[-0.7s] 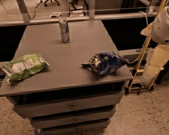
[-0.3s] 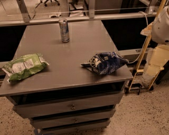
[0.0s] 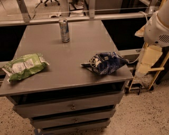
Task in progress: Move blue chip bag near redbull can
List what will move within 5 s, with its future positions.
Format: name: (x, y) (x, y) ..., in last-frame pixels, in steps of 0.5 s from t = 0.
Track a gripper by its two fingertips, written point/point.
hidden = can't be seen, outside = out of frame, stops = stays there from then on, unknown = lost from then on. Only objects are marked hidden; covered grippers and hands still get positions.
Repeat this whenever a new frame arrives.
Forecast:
blue chip bag: (105, 63) (105, 63) (105, 63) (104, 64) (104, 64) (104, 64) (107, 55) (111, 44) (108, 37) (105, 31) (100, 30)
robot gripper with yellow fingers: (139, 75)/(135, 35) (127, 76)/(126, 41) (122, 72)/(122, 47) (121, 67)/(121, 53) (119, 61)/(120, 59) (119, 61)/(120, 59) (121, 49)/(122, 47) (123, 34)/(123, 32) (119, 25)/(119, 23) (114, 18)/(115, 16) (108, 17)/(108, 15)

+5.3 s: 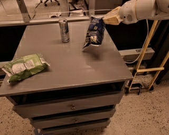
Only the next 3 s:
blue chip bag: (95, 32) (88, 35) (81, 38) (79, 39) (78, 39) (78, 41) (78, 44)
robot gripper with yellow fingers: (103, 20)/(104, 18) (96, 23)/(97, 21) (90, 26)/(91, 24) (88, 27)/(88, 25) (86, 28)/(87, 26) (86, 31)/(88, 25) (88, 40)/(94, 20)

